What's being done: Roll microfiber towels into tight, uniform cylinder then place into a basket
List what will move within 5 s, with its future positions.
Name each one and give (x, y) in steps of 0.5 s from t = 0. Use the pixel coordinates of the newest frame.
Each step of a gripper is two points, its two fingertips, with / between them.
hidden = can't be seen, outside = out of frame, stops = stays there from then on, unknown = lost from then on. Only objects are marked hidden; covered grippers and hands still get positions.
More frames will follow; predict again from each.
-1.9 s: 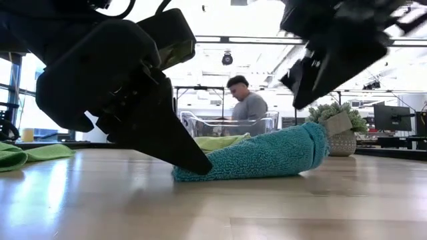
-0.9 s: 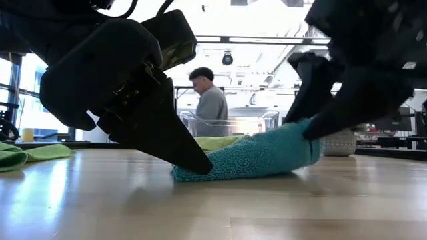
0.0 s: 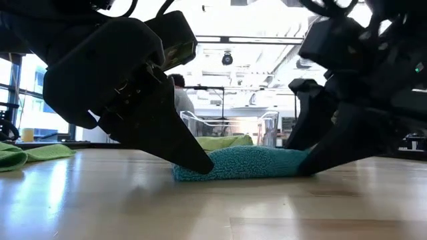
teal microfiber towel: (248, 163) (244, 163) (243, 157) (248, 162) (270, 167) (270, 165) (267, 164) (263, 165) (257, 164) (249, 159) (252, 160)
left gripper: (209, 171)/(207, 164) (202, 165)/(200, 158) (201, 95)/(206, 88) (197, 149)/(203, 142) (199, 173)/(207, 167) (199, 173)/(207, 167) (198, 168)/(205, 162) (198, 159)/(202, 155) (200, 134)/(203, 130) (206, 101)/(211, 93) (208, 152)/(210, 143)
right gripper: (300, 172)/(284, 153) (291, 169)/(285, 155) (303, 166)/(297, 150) (304, 163)/(297, 150) (352, 149)/(294, 145) (360, 121)/(316, 115) (349, 126)/(319, 117) (326, 154)/(309, 140) (304, 176)/(300, 159) (292, 171)/(292, 158) (294, 166)/(292, 153)

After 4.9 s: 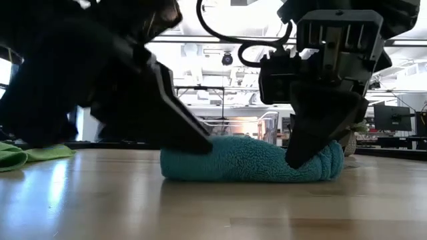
teal microfiber towel: (251, 160) (254, 161) (258, 161) (262, 162) (256, 161) (252, 159) (266, 157) (271, 158) (276, 158) (277, 158) (271, 160)
left gripper: (207, 152)/(210, 142) (214, 154)/(211, 147) (221, 157)/(212, 152) (228, 159)/(212, 157) (225, 159)/(211, 155) (181, 135)/(185, 132) (206, 110)/(216, 98) (223, 145)/(217, 135) (232, 166)/(216, 157) stops
right gripper: (292, 166)/(291, 153) (303, 166)/(297, 152) (314, 167)/(304, 150) (325, 167)/(310, 148) (306, 176)/(298, 157) (300, 170)/(299, 157) (313, 161)/(310, 150) (317, 159)/(311, 149) (332, 139)/(315, 134) (345, 138)/(315, 125) (324, 178)/(306, 149)

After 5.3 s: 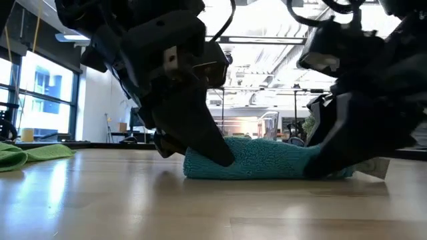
teal microfiber towel: (267, 160) (263, 153) (257, 153) (254, 155) (256, 156) (259, 156) (259, 155) (257, 157) (255, 160) (257, 155) (236, 93)
left gripper: (230, 164)/(213, 157) (202, 120)/(207, 112) (193, 122)/(202, 106) (196, 125)/(203, 109) (224, 137)/(226, 126) (223, 170)/(219, 160) (225, 169)/(220, 160) (226, 169)/(220, 160) (222, 158)/(218, 149) (198, 100)/(200, 94) (120, 13)/(124, 9)
right gripper: (308, 175)/(305, 155) (300, 169)/(302, 155) (292, 168)/(294, 154) (290, 167)/(293, 154) (303, 159)/(297, 146) (334, 137)/(306, 125) (308, 89)/(279, 88) (263, 147)/(253, 135) (270, 167)/(268, 152) (271, 162)/(276, 148) (244, 92)/(250, 85)

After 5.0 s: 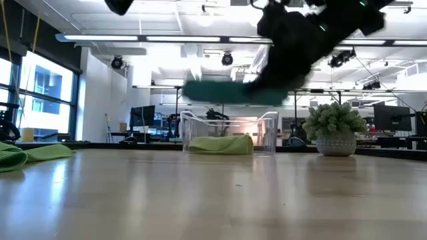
teal microfiber towel: (236, 93) (236, 89) (230, 115) (228, 130) (230, 132) (232, 138) (234, 142) stops
green microfiber towel: (20, 156) (20, 156) (20, 156) (20, 156) (20, 156) (20, 156) (20, 156) (21, 156) (22, 156) (31, 158) (59, 165)
left gripper: (120, 13)/(124, 9) (168, 9)/(171, 4) (163, 22)/(166, 17) (162, 27)/(165, 22) (163, 26)/(166, 21) (162, 27)/(165, 23) (149, 46)/(153, 41) (102, 83)/(105, 78) (38, 126)/(39, 122) (22, 156)/(25, 152) (104, 148)/(112, 142)
right gripper: (244, 92)/(250, 85) (239, 90)/(246, 85) (233, 114)/(240, 109) (232, 130)/(239, 126) (234, 131)/(241, 127) (237, 131)/(243, 127) (242, 105)/(255, 97) (253, 82)/(262, 73) (267, 74)/(264, 65) (272, 68)/(263, 60) (268, 68)/(260, 60)

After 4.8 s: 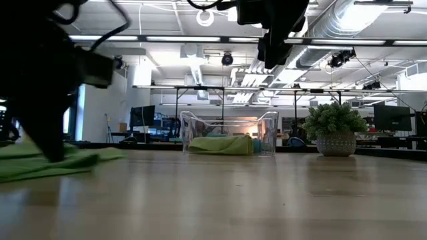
green microfiber towel: (43, 161) (83, 171) (83, 171) (96, 177) (135, 180) (171, 179) (171, 179) (171, 179) (169, 180) (156, 184) (148, 186)
left gripper: (55, 161)/(61, 157) (179, 127)/(189, 119) (82, 121)/(99, 122) (56, 148)/(74, 147) (117, 162)/(128, 156) (181, 150)/(187, 145) (182, 163)/(192, 156) (184, 177)/(197, 166) (183, 181)/(197, 171) (166, 182)/(184, 174) (155, 181)/(171, 174)
right gripper: (269, 68)/(261, 60) (266, 67)/(258, 59) (265, 67)/(258, 59) (261, 62)/(247, 57) (253, 55)/(228, 50) (248, 52)/(216, 42) (248, 52)/(214, 42) (247, 51)/(213, 42) (247, 52)/(214, 43) (253, 55)/(222, 50) (261, 59)/(235, 57)

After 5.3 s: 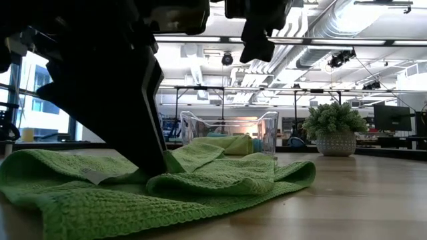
green microfiber towel: (148, 186) (147, 184) (139, 175) (131, 153) (133, 144) (141, 142) (154, 134) (176, 116) (198, 98) (211, 77) (228, 60)
left gripper: (155, 179)/(167, 173) (150, 171)/(161, 165) (125, 111)/(136, 109) (122, 53)/(130, 48) (119, 25)/(126, 20) (117, 25)/(124, 22) (117, 26)/(123, 23) outside outside outside outside
right gripper: (266, 61)/(243, 61) (263, 59)/(242, 59) (248, 45)/(238, 45) (221, 103)/(218, 99) (252, 143)/(250, 139) (258, 154)/(255, 151) (266, 141)/(262, 138) (277, 93)/(274, 90) (289, 45)/(286, 42) (294, 29)/(292, 25) outside

